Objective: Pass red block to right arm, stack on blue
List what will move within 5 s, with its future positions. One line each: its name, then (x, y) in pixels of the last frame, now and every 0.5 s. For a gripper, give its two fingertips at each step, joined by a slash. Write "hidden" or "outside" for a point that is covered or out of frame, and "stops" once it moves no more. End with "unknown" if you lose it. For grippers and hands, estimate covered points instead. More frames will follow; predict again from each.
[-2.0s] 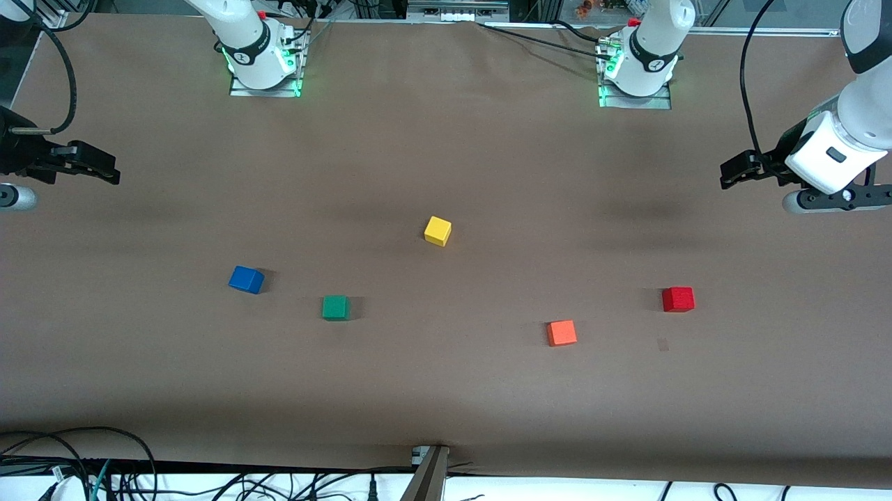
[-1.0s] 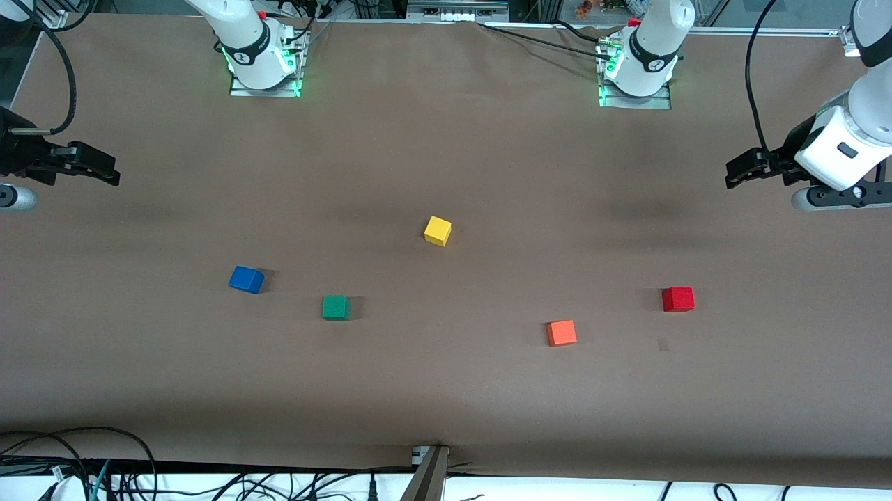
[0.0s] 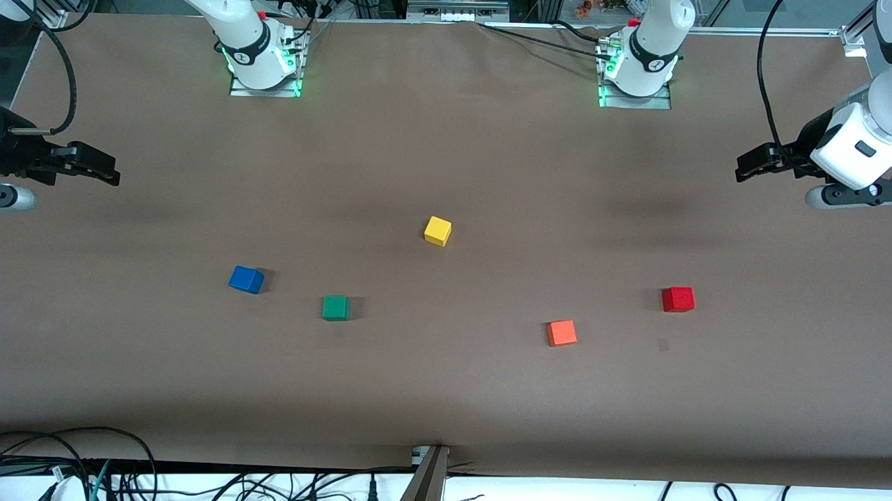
red block: (677, 299) (677, 299) (677, 299) (677, 299) (677, 299) (677, 299) (677, 299) (680, 300) (683, 301) (658, 296) (610, 288)
robot's left gripper: (739, 175)/(792, 172) (739, 179)/(791, 175) (735, 186)/(786, 182) (719, 227)/(767, 223) (692, 274)/(735, 270) (664, 293)/(702, 290) (661, 298)/(698, 297) (670, 300)/(692, 301) (679, 298)/(701, 306) (653, 287)/(672, 302) (614, 279)/(623, 301)
robot's right gripper: (57, 179)/(115, 180) (58, 179)/(116, 180) (58, 179)/(116, 180) (58, 180)/(116, 180) (58, 180)/(116, 180) (58, 180)/(116, 180) (58, 180)/(116, 180) (58, 180)/(117, 180) (60, 181)/(118, 181) (126, 203)/(176, 198) (227, 226)/(255, 221)

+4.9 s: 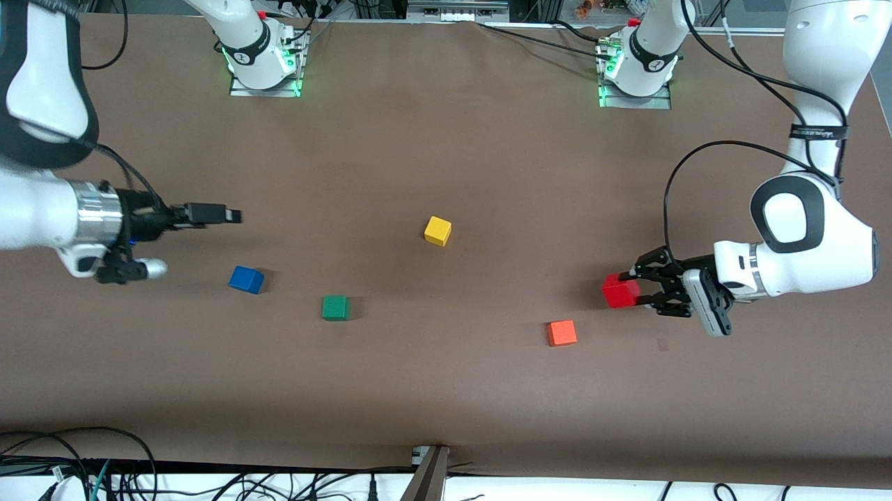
red block: (620, 291) (557, 270) (494, 248) (442, 231) (434, 232) (426, 233) (423, 234) (422, 235) (391, 247) (313, 266) (244, 266)
robot's left gripper: (621, 280)/(631, 301) (554, 269)/(557, 296) (496, 240)/(494, 269) (446, 215)/(440, 244) (433, 219)/(427, 248) (433, 219)/(427, 248) (433, 219)/(426, 248) (433, 219)/(427, 249) (455, 224)/(446, 274) (528, 271)/(527, 320) (603, 294)/(613, 339)
robot's right gripper: (207, 222)/(240, 217) (312, 250)/(323, 251) (404, 259)/(416, 265) (423, 250)/(436, 256) (414, 229)/(427, 233) (412, 222)/(423, 226) (416, 223)/(423, 226) (416, 223)/(423, 226) (394, 236)/(402, 238) (293, 262)/(313, 260) (220, 260)/(244, 256)

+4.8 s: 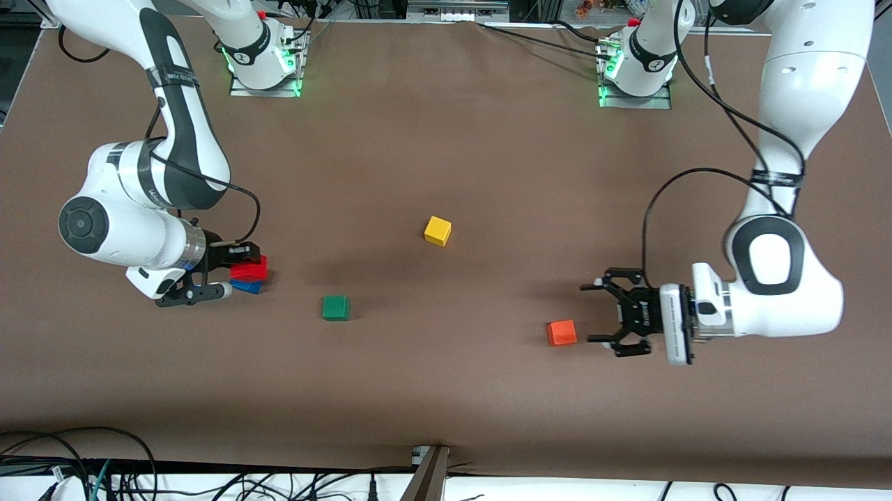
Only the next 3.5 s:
red block: (249, 269) (230, 261) (231, 266) stops
robot's left gripper: (579, 289)/(585, 336) (674, 286)/(692, 329) (770, 250)/(814, 284) (779, 218)/(835, 240) (751, 190)/(811, 206) (771, 178)/(831, 191) (740, 174)/(796, 190) (749, 178)/(809, 194)
robot's right gripper: (233, 263)/(257, 260) (212, 257)/(236, 254) (216, 261)/(239, 258) (216, 268)/(239, 265) (203, 278)/(241, 273) (166, 273)/(212, 267) (126, 224)/(178, 217) (63, 169)/(119, 164)

